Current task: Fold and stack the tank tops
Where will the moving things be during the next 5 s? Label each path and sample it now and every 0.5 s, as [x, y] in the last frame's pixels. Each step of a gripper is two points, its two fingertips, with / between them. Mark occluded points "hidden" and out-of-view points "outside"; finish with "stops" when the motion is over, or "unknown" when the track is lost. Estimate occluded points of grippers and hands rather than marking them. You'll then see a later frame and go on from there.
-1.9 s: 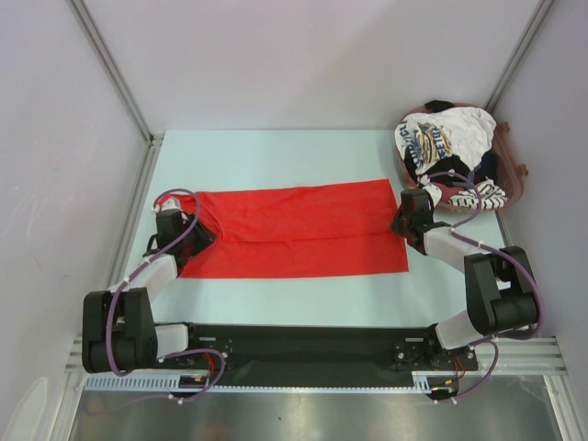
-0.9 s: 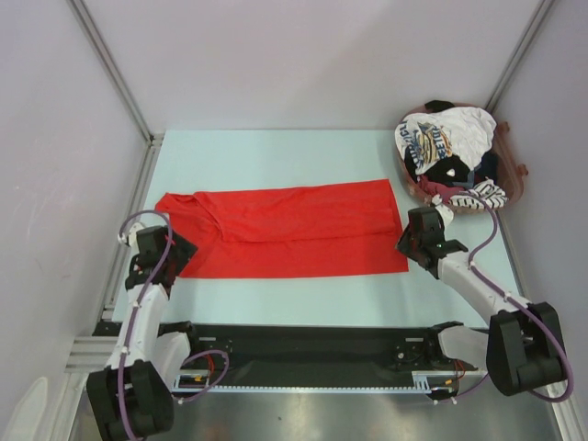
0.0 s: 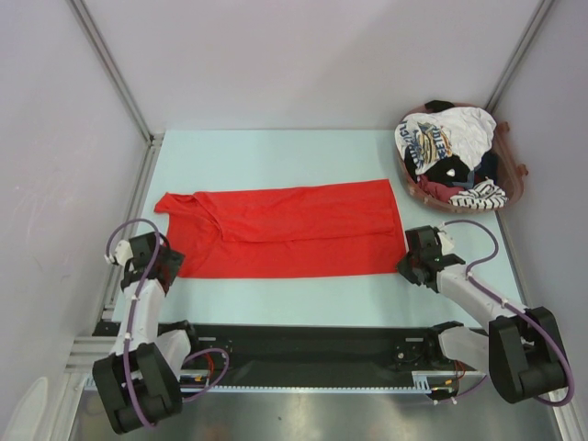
red tank top: [287, 232] [287, 232] [291, 230] [297, 235] [299, 240] [293, 238] stops
robot's left gripper: [166, 283]/[177, 261] [163, 269]/[171, 249] [172, 229]/[172, 229] [205, 191]/[205, 191] [223, 178]/[223, 178] [183, 199]/[183, 199] [170, 201]/[180, 180] [182, 150]/[202, 131] [199, 168]/[216, 152] [213, 164]/[222, 154] [222, 158]/[222, 158]
robot's right gripper: [400, 269]/[401, 270] [399, 267]/[399, 267] [385, 277]/[385, 277] [335, 313]/[335, 313] [297, 311]/[312, 307] [341, 227]/[355, 229] [378, 240]/[393, 245] [392, 257]/[405, 263] [393, 258]/[408, 266] [390, 258]/[402, 266] [395, 255]/[395, 255]

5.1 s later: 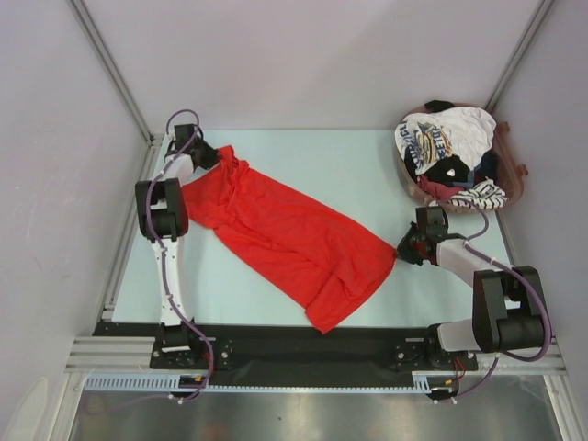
red tank top: [291, 237] [291, 232] [291, 222] stops
robot's left gripper: [221, 158]/[221, 158] [206, 152]/[206, 152] [205, 141]/[211, 127] [201, 159]/[211, 141] [212, 179]/[223, 161] [227, 182]/[239, 165] [232, 184]/[245, 169] [232, 184]/[244, 170] [235, 187]/[245, 177] [238, 193]/[247, 183] [240, 190]/[241, 188]
robot's right gripper: [396, 254]/[396, 254] [411, 236]/[411, 236] [416, 235]/[421, 239] [413, 232]/[420, 237] [367, 258]/[377, 259] [365, 278]/[376, 277] [365, 272]/[378, 270] [370, 271]/[370, 271] [371, 267]/[371, 267] stops

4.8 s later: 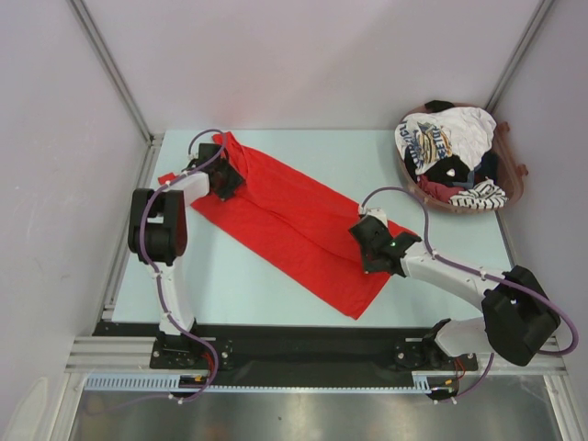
robot's left gripper: [236, 193]/[245, 184] [241, 187]/[241, 187] [242, 165]/[242, 165] [234, 163]/[234, 163] [230, 174]/[230, 174] [222, 189]/[222, 189] [221, 183]/[221, 183] [217, 182]/[217, 182] [212, 204]/[214, 202] [196, 223]/[212, 202] [194, 210]/[207, 191]
robot's right gripper: [372, 264]/[372, 264] [372, 264]/[372, 264] [378, 252]/[378, 252] [369, 260]/[369, 260] [357, 276]/[357, 276] [354, 295]/[354, 295] [356, 294]/[356, 294] [353, 297]/[353, 297] [348, 310]/[355, 308] [348, 292]/[366, 290] [382, 257]/[399, 265]

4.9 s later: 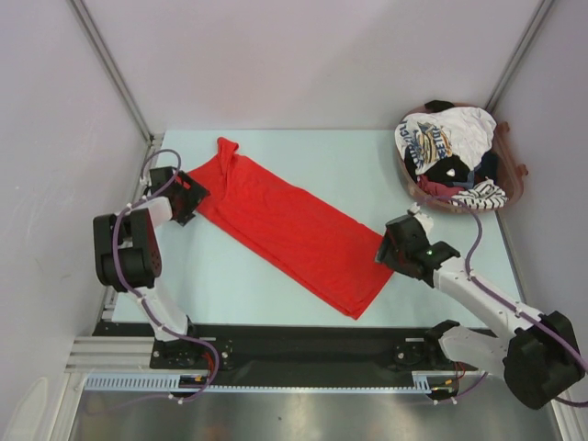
red tank top: [296, 229] [295, 227] [294, 227] [289, 229] [290, 229] [290, 229] [290, 229] [290, 229] [291, 228] [300, 224] [310, 221]
robot's left gripper: [194, 214]/[208, 194] [198, 194]/[206, 183] [206, 175]/[206, 175] [237, 153]/[240, 148] [201, 182]/[212, 160] [228, 230]/[249, 214] [251, 282]/[274, 271] [278, 301]/[300, 292] [286, 306]/[306, 296] [289, 307]/[307, 298] [290, 308]/[303, 303]
robot's right gripper: [378, 258]/[396, 265] [391, 250]/[403, 259] [391, 252]/[391, 252] [361, 289]/[367, 291] [372, 261]/[387, 266] [347, 246]/[358, 248] [310, 187]/[321, 189] [298, 173]/[306, 175] [300, 178]/[300, 178] [326, 168]/[326, 168] [336, 168]/[336, 168]

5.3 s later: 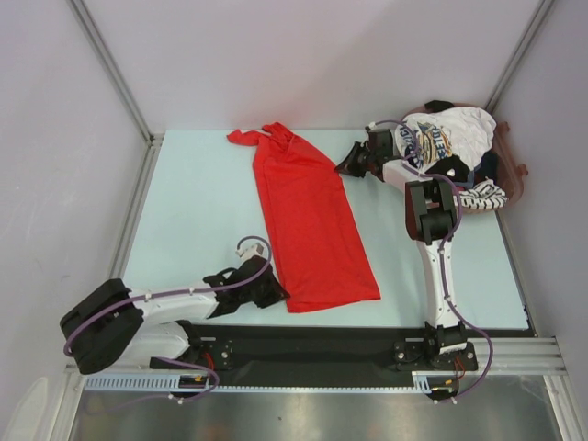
red tank top: [310, 221] [313, 223] [313, 232] [313, 232] [313, 232] [313, 232] [313, 232] [313, 231] [310, 226] [309, 211] [308, 200]
robot's left gripper: [287, 295]/[287, 295] [283, 302]/[283, 302] [276, 310]/[276, 310] [276, 309]/[276, 309] [275, 309]/[275, 309] [275, 309]/[275, 309] [270, 311]/[279, 308] [278, 315]/[278, 315] [271, 313]/[271, 313] [273, 279]/[273, 279] [271, 243]/[271, 243]
robot's right gripper: [337, 171]/[337, 171] [345, 173]/[345, 173] [346, 173]/[354, 178] [362, 225]/[375, 230] [362, 289]/[376, 292] [367, 311]/[380, 315] [366, 316]/[372, 318] [367, 317]/[367, 317] [364, 295]/[364, 295] [363, 261]/[363, 261] [358, 219]/[358, 219]

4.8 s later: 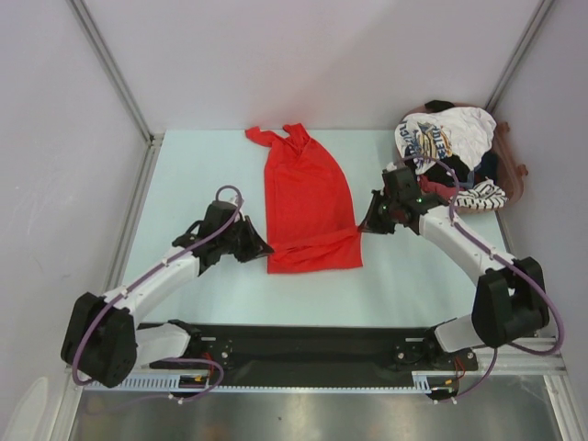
red tank top: [309, 202] [307, 198] [306, 191] stops
robot's left gripper: [272, 251]/[272, 251] [272, 219]/[272, 219] [271, 194]/[271, 194] [270, 178]/[270, 178] [269, 183]/[269, 183] [273, 202]/[273, 202] [271, 219]/[271, 219] [273, 220]/[273, 220] [275, 214]/[275, 214] [269, 200]/[269, 200] [269, 186]/[269, 186]
robot's right gripper: [360, 229]/[360, 229] [351, 196]/[351, 196] [349, 168]/[349, 168] [352, 164]/[352, 164] [352, 173]/[352, 173] [361, 184]/[361, 184] [363, 202]/[363, 202] [370, 200]/[370, 200] [375, 199]/[375, 199] [365, 180]/[365, 180] [354, 167]/[354, 167]

